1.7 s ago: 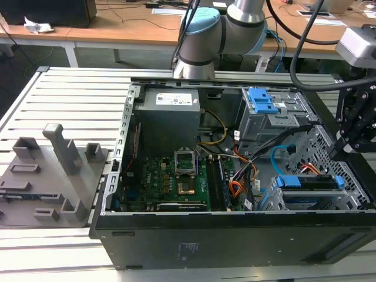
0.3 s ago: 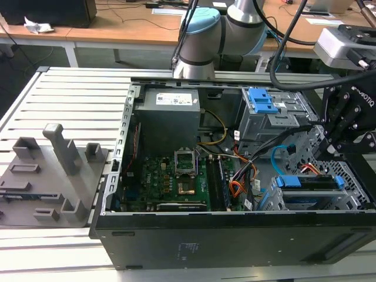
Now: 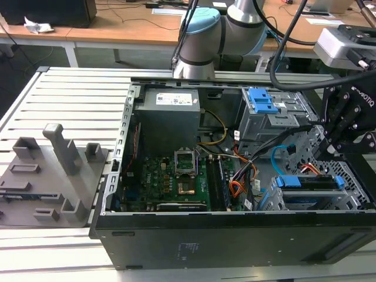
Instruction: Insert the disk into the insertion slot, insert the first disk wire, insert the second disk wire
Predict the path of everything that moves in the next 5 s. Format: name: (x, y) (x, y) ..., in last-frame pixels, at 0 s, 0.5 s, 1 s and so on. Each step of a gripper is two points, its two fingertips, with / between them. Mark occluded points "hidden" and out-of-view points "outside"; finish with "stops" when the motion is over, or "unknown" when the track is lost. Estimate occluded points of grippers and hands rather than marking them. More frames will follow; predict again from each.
gripper: (318, 157)/(318, 157) (318, 157)/(318, 157) (318, 156)/(319, 158) (315, 152)/(321, 162) (315, 153)/(323, 163) (307, 141)/(314, 150) (295, 138)/(302, 147) (287, 141)/(294, 150) (283, 146)/(290, 155) (283, 147)/(290, 155) (285, 150)/(287, 152)

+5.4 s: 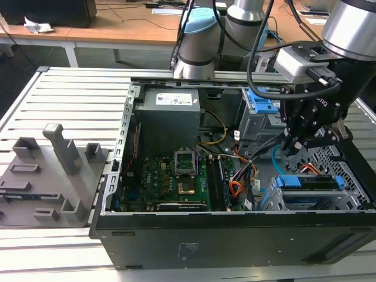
blue SATA cable: (278, 155) (284, 161) (288, 164) (290, 163) (292, 162) (294, 162) stops
gripper: (286, 151)/(288, 154) (293, 167)/(296, 170) (304, 173)/(307, 176) (306, 174)/(309, 177) (306, 173)/(308, 176) (306, 173)/(307, 176) (306, 172)/(307, 176) (307, 172)/(309, 175) (308, 174)/(309, 177) stops

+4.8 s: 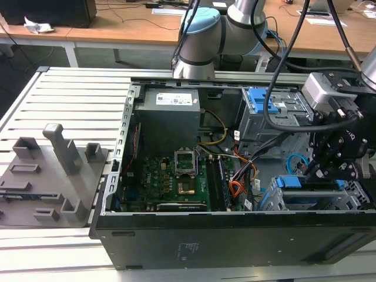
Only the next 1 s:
gripper: (307, 176)/(309, 179) (307, 174)/(310, 181) (313, 165)/(316, 171)

